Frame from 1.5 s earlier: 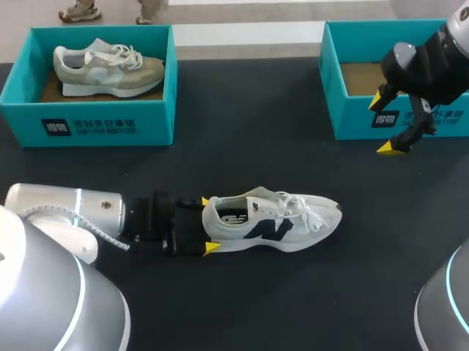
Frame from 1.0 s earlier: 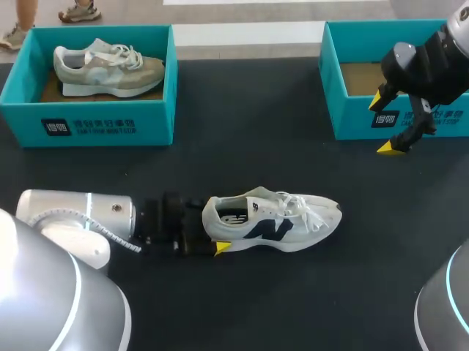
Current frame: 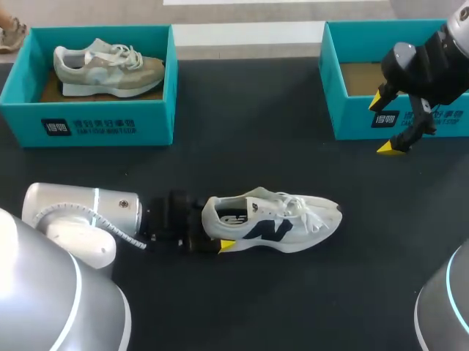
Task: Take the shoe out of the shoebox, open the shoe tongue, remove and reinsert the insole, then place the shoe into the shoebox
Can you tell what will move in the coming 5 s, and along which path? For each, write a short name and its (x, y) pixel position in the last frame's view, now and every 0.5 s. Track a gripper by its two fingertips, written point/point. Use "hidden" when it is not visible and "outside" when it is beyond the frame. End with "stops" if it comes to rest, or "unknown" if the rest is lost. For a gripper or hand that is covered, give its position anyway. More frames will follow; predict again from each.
white sneaker with navy logo: (271, 222) (262, 221) (252, 220) stops
black insole: (270, 225) (260, 224) (251, 223) stops
robot's left gripper: (230, 215)/(234, 244) (217, 215)/(221, 244) (212, 214)/(216, 243) stops
robot's right gripper: (381, 155)/(374, 117) (381, 155)/(374, 117) (381, 155)/(374, 117) (381, 155)/(374, 117) (349, 156)/(359, 123) (334, 147)/(363, 126) (317, 169)/(355, 153) (270, 185)/(313, 175) (253, 188)/(295, 177) (241, 191)/(284, 188) (222, 199)/(264, 193)

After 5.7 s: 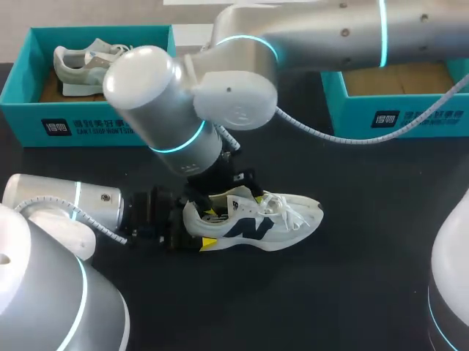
robot's right gripper: (218, 214)/(256, 204) (235, 217)/(269, 203) (259, 210)/(274, 203) (286, 203)/(287, 203) (304, 206)/(308, 205) (306, 209)/(330, 205) (303, 207)/(333, 204) (267, 193)/(305, 188) (238, 190)/(272, 168) (228, 206)/(232, 200) (228, 204)/(228, 204)

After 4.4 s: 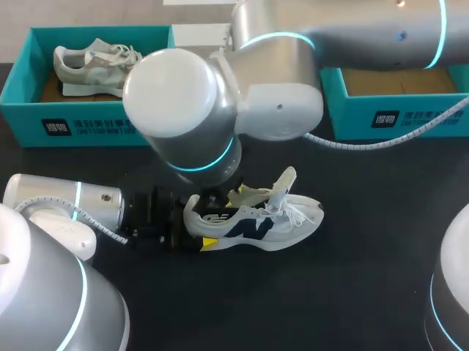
black insole: (251, 223) (251, 223) (251, 223) (251, 223) (251, 223) (251, 222) (251, 222) (252, 217) (244, 208) (235, 204) (231, 203)
robot's right gripper: (228, 204)/(236, 193) (228, 203)/(228, 203) (229, 203)/(229, 203) (234, 213)/(234, 213) (238, 213)/(238, 212) (234, 221)/(235, 207) (236, 222)/(236, 222) (243, 204)/(243, 204) (243, 190)/(243, 190) (218, 187)/(218, 187) (211, 196)/(217, 174)

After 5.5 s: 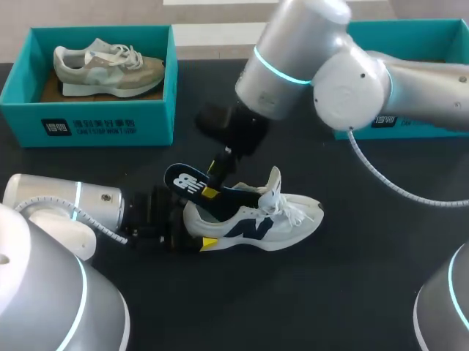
black insole: (226, 202) (226, 202) (226, 202) (226, 202) (226, 202) (216, 184) (203, 163) (190, 141) (206, 121) (221, 105) (239, 94)
robot's right gripper: (207, 198)/(212, 180) (208, 201)/(214, 174) (204, 197)/(209, 180) (207, 198)/(207, 192) (200, 201)/(200, 198) (188, 182)/(188, 181) (166, 142)/(166, 142) (167, 134)/(167, 133) (183, 95)/(183, 95) (201, 83)/(201, 84) (218, 71)/(218, 71)

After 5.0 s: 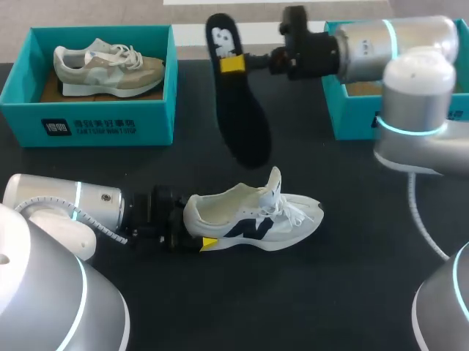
black insole: (239, 94) (250, 105) (260, 117) (271, 129) (271, 151) (279, 160) (288, 165) (291, 167) stops
robot's left gripper: (213, 214)/(216, 243) (213, 214)/(216, 243) (213, 214)/(216, 243) (213, 214)/(216, 243) (213, 214)/(216, 243) (213, 214)/(216, 243) (213, 214)/(216, 243) (213, 214)/(216, 243) (211, 211)/(213, 243) (204, 204)/(206, 237) (200, 202)/(203, 235)
robot's right gripper: (218, 71)/(218, 71) (252, 77)/(252, 77) (253, 89)/(253, 89) (254, 97)/(254, 97) (252, 116)/(252, 116) (260, 126)/(260, 126) (268, 132)/(268, 132) stops

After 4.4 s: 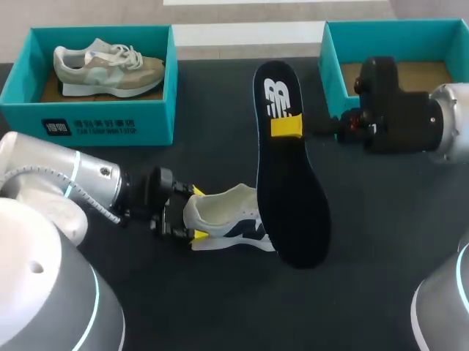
robot's left gripper: (205, 205)/(206, 237) (202, 203)/(204, 235) (198, 195)/(200, 228) (196, 189)/(198, 222) (201, 185)/(197, 218) (205, 184)/(203, 218) (208, 183)/(207, 216) (230, 175)/(231, 204) (243, 188)/(244, 202) (245, 199)/(246, 209) (243, 209)/(243, 210)

